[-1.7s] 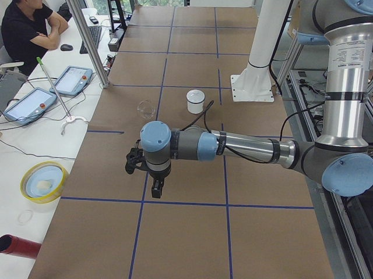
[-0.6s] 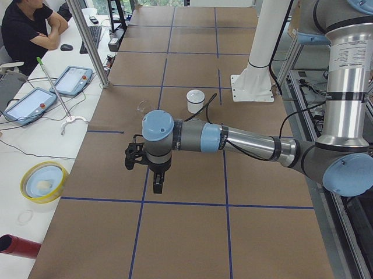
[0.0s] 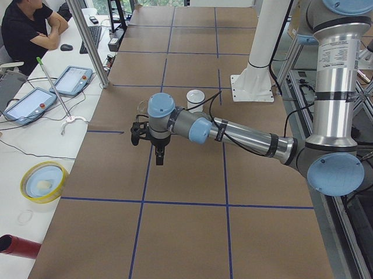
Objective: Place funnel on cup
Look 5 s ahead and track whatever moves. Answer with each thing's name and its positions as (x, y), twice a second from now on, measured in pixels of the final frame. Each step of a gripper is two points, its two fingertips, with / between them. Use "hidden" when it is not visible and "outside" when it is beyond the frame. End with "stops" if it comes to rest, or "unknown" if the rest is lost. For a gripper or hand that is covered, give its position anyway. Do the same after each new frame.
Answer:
white round cup lid: (196, 96) (196, 96) (196, 96) (196, 96) (196, 96) (196, 96) (196, 96) (196, 96) (194, 91) (200, 98) (208, 106)
robot's left gripper: (159, 164)/(160, 145) (169, 124)/(164, 110) (183, 100)/(175, 89) (197, 96)/(189, 88) (201, 98)/(192, 90) (200, 97)/(193, 90) (199, 96)/(193, 90) (198, 95)/(195, 92) (196, 90)/(193, 87) (200, 86)/(196, 83) (211, 100)/(208, 97)

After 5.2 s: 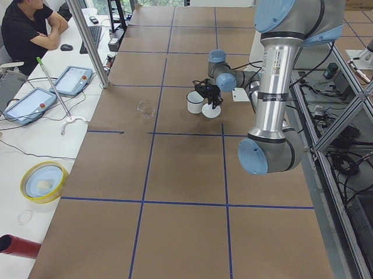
white round cup lid: (212, 110) (211, 115) (210, 120) (208, 122) stops
robot's left gripper: (213, 109)/(210, 105) (215, 120)/(211, 116) (213, 121)/(210, 117) (212, 123)/(206, 117) (201, 124)/(193, 114) (175, 122)/(167, 111) (158, 114)/(149, 103) (151, 110)/(141, 98) (145, 108)/(136, 96) (145, 108)/(136, 98) (144, 107)/(137, 99)

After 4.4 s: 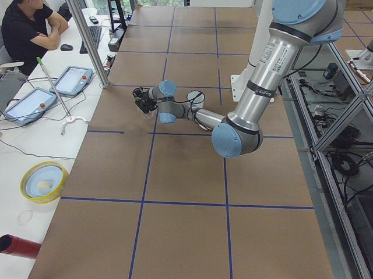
clear funnel: (146, 109) (146, 109) (146, 109) (146, 109) (148, 108) (156, 94) (166, 83) (185, 84) (196, 86) (199, 90) (199, 92)
robot's left gripper: (145, 108)/(136, 98) (144, 108)/(137, 99) (143, 106)/(137, 100) (143, 106)/(139, 102) (142, 103)/(141, 102) (143, 88)/(142, 87) (159, 74)/(158, 74) (181, 77)/(180, 77) (189, 84)/(188, 84) (191, 87)/(191, 87) (193, 87)/(192, 87)

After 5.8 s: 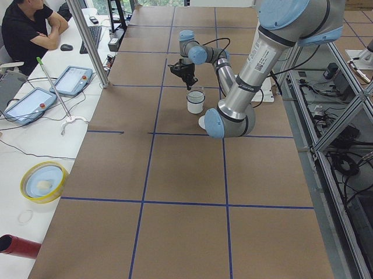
robot's left gripper: (190, 91)/(189, 90) (189, 92)/(189, 91) (189, 92)/(188, 91) (189, 92)/(188, 92) (189, 92)/(188, 92) (190, 93)/(187, 91) (190, 91)/(181, 84) (176, 97)/(171, 87) (162, 128)/(162, 114) (151, 187)/(156, 168) (149, 214)/(155, 192)

